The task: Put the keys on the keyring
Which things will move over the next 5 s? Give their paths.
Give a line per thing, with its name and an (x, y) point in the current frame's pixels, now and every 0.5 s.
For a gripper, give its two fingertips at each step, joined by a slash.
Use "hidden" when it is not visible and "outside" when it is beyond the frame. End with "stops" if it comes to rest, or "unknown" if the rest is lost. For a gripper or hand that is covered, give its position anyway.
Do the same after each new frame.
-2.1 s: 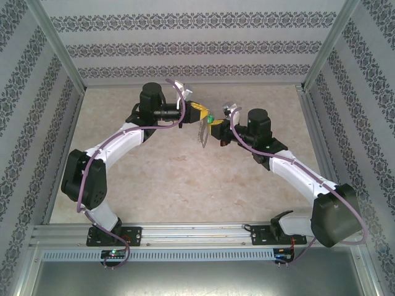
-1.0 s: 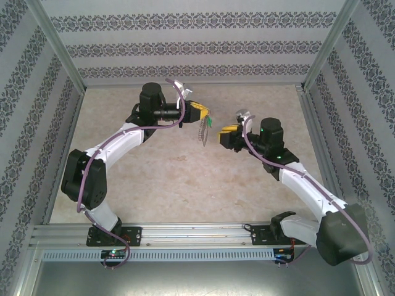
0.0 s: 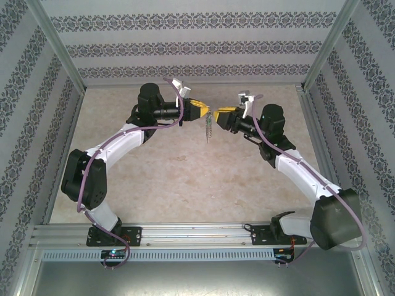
large metal keyring with small rings: (209, 125) (206, 125) (202, 124) (200, 122) (200, 122) (202, 124) (203, 123) stops
robot's right gripper: (214, 113)/(219, 111) (211, 113)/(213, 112) (211, 114)/(211, 114) (207, 113)/(207, 113) (208, 113)/(208, 113) (208, 114)/(209, 113) (224, 111)/(228, 110) (226, 107)/(231, 106) (224, 106)/(229, 105) stops

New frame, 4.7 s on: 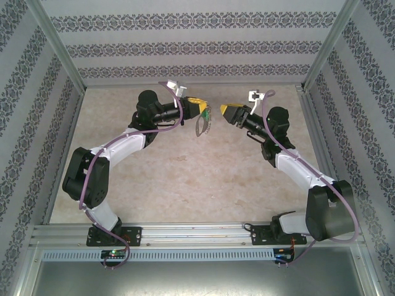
large metal keyring with small rings: (204, 121) (203, 120) (203, 119) (203, 118) (203, 118) (203, 119) (203, 119) (205, 120) (207, 121) (210, 127) (212, 132)
key with green tag: (206, 114) (205, 113) (205, 112) (205, 112) (206, 112) (205, 112) (205, 112) (207, 114) (209, 116) (212, 122) (214, 126)
robot's left gripper: (206, 104)/(206, 104) (205, 103)/(205, 104) (205, 102)/(205, 102) (205, 101)/(205, 102) (205, 101)/(205, 101) (205, 102)/(205, 102) (205, 101)/(205, 101) (203, 100)/(206, 104) (197, 100)/(201, 105) (192, 98)/(197, 104) (193, 99)/(197, 106)
robot's right gripper: (221, 106)/(226, 106) (222, 105)/(226, 104) (222, 106)/(226, 105) (219, 105)/(221, 105) (213, 104)/(214, 103) (208, 103)/(208, 102) (207, 103)/(207, 103) (209, 104)/(209, 104) (212, 109)/(212, 109) (214, 115)/(214, 115) (216, 120)/(216, 120)

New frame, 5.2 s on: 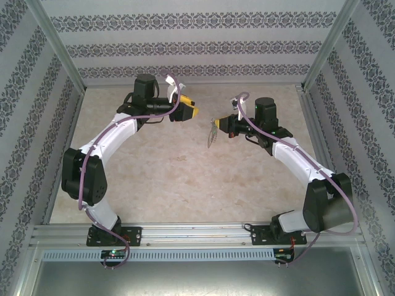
large metal keyring with small rings: (212, 133) (210, 135) (208, 138) (206, 140) (209, 140) (212, 136) (211, 127) stops
key with green tag: (214, 128) (212, 130) (210, 132) (209, 133) (210, 133) (212, 129) (214, 118) stops
robot's left gripper: (194, 104)/(198, 110) (201, 115)/(203, 120) (205, 122)/(207, 127) (207, 125)/(208, 127) (209, 126)/(209, 126) (211, 120)/(211, 120) (211, 110)/(211, 110) stops
robot's right gripper: (216, 122)/(216, 122) (212, 126)/(212, 125) (210, 127)/(210, 127) (210, 127)/(210, 127) (210, 127)/(211, 126) (223, 120)/(229, 117) (221, 129)/(228, 126) (222, 121)/(226, 118) (218, 119)/(220, 116) (217, 117)/(217, 116) (215, 119)/(215, 119)

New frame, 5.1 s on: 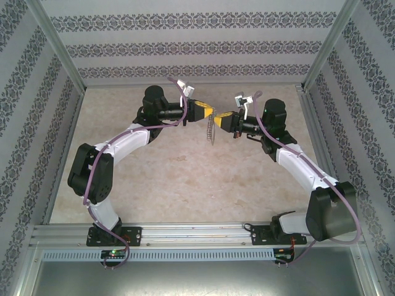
robot's left gripper: (212, 110)/(212, 110) (212, 109)/(212, 110) (212, 109)/(212, 109) (212, 109)/(212, 109) (212, 110)/(212, 110) (212, 110)/(212, 110) (211, 110)/(211, 110) (211, 109)/(211, 109) (211, 109)/(211, 109) (211, 109)/(211, 109) (198, 101)/(199, 105)
robot's right gripper: (215, 119)/(215, 119) (222, 118)/(225, 114) (216, 116)/(218, 113) (216, 114)/(216, 114) (216, 115)/(216, 115) (216, 119)/(216, 119) (210, 121)/(210, 121) (219, 118)/(221, 115) (214, 115)/(216, 112) stops

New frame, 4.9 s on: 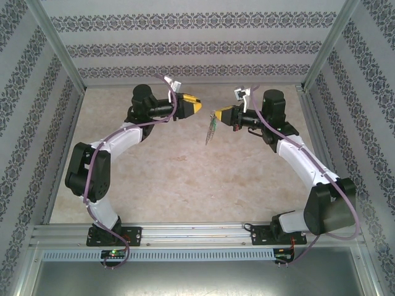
large metal keyring with small rings: (211, 128) (212, 128) (207, 133) (208, 133) (206, 131) (206, 129) (206, 127) (207, 125) (208, 123) stops
robot's left gripper: (200, 102)/(201, 105) (200, 100)/(200, 105) (201, 107)/(202, 111) (207, 112)/(207, 117) (208, 112)/(207, 116) (209, 112)/(208, 115) (211, 115)/(210, 117) (212, 113)/(212, 113) (214, 108)/(214, 108) stops
robot's right gripper: (216, 113)/(216, 113) (214, 111)/(214, 111) (210, 117)/(210, 116) (209, 117)/(209, 117) (210, 117)/(210, 117) (212, 115)/(212, 115) (212, 114)/(212, 114) (213, 112)/(214, 111) (223, 112)/(229, 108) (222, 127)/(230, 124) (214, 123)/(223, 119)

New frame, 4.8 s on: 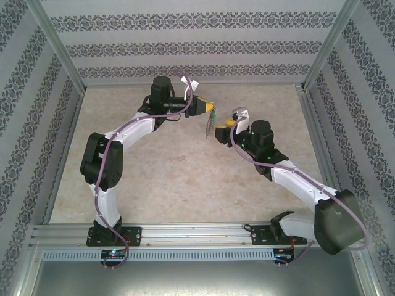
robot's right gripper: (216, 126)/(225, 122) (212, 117)/(222, 113) (214, 115)/(218, 113) (213, 116)/(213, 116) (210, 118)/(211, 118) (208, 117)/(208, 116) (221, 111)/(227, 108) (219, 103)/(223, 102) (219, 99)/(221, 99) (219, 98)/(220, 98) (215, 100)/(216, 100)

